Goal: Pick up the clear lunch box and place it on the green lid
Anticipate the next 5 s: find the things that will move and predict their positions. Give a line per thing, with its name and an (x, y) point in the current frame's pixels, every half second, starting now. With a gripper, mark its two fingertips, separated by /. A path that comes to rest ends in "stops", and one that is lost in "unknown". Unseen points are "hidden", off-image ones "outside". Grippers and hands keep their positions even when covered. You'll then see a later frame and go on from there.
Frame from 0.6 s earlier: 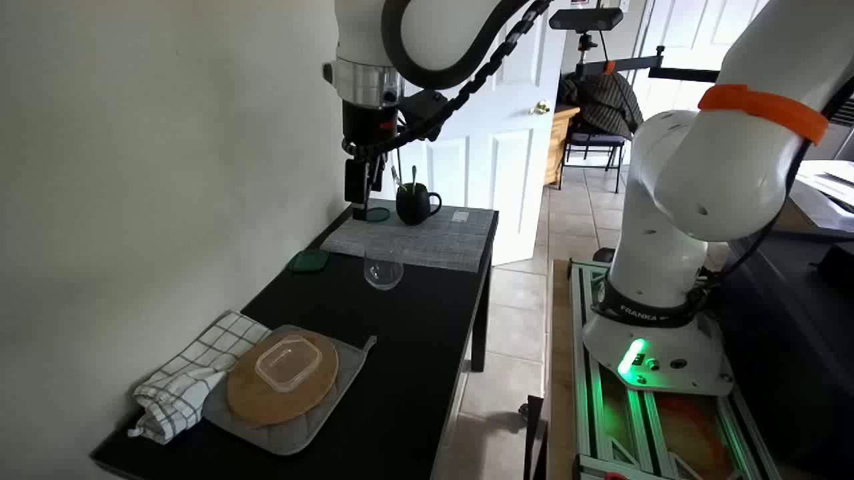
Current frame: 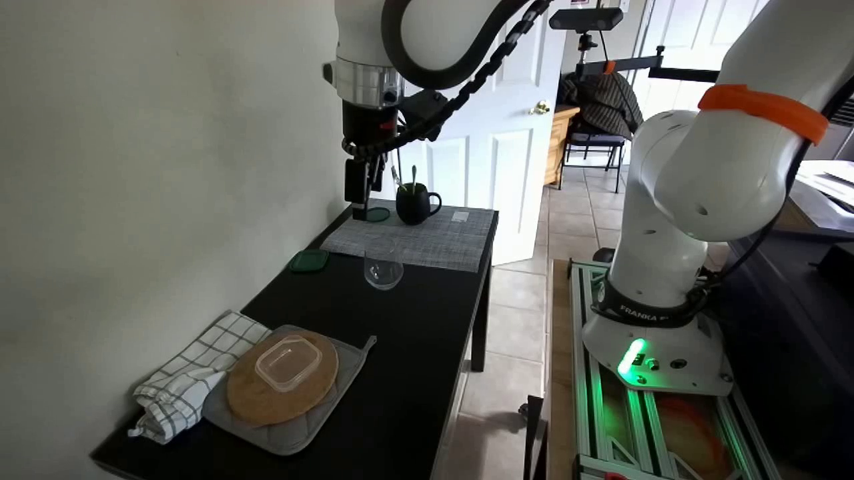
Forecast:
clear lunch box: (288, 363) (288, 363) (288, 363) (288, 363) (288, 363) (288, 363) (288, 363) (287, 364) (281, 365) (274, 347) (275, 313)
gripper: (374, 191)/(361, 218) (374, 191)/(361, 218) (374, 191)/(359, 219) (367, 244)/(334, 278) (354, 305)/(320, 345) (351, 308)/(316, 346) (340, 325)/(301, 357) (329, 345)/(298, 369) (314, 359)/(306, 365) (305, 343)/(300, 346) (307, 309)/(303, 310)

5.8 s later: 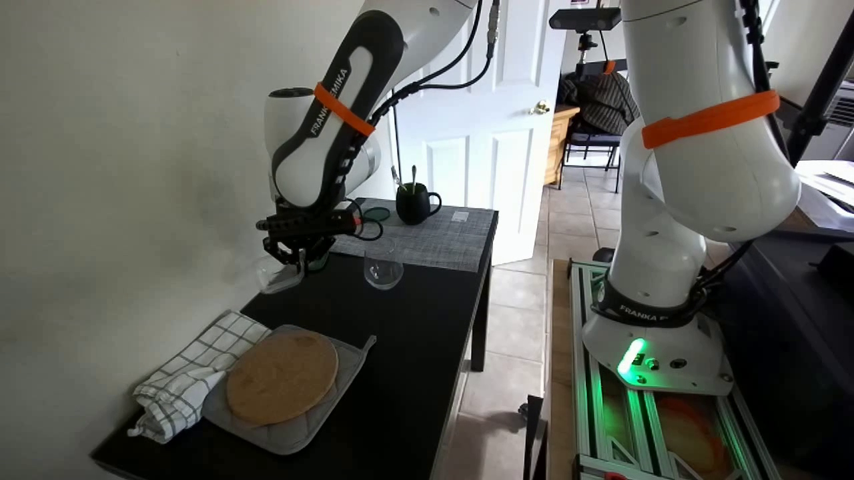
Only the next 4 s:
clear lunch box: (280, 273) (287, 259) (307, 241) (309, 246) (310, 250) stops
gripper: (305, 274)/(301, 275) (311, 261)/(307, 261) (326, 243)/(323, 243) (344, 253)/(341, 253) (336, 255)/(333, 255) (324, 259)/(321, 258) (319, 259)/(316, 258) (322, 260)/(319, 259) (336, 248)/(315, 244)

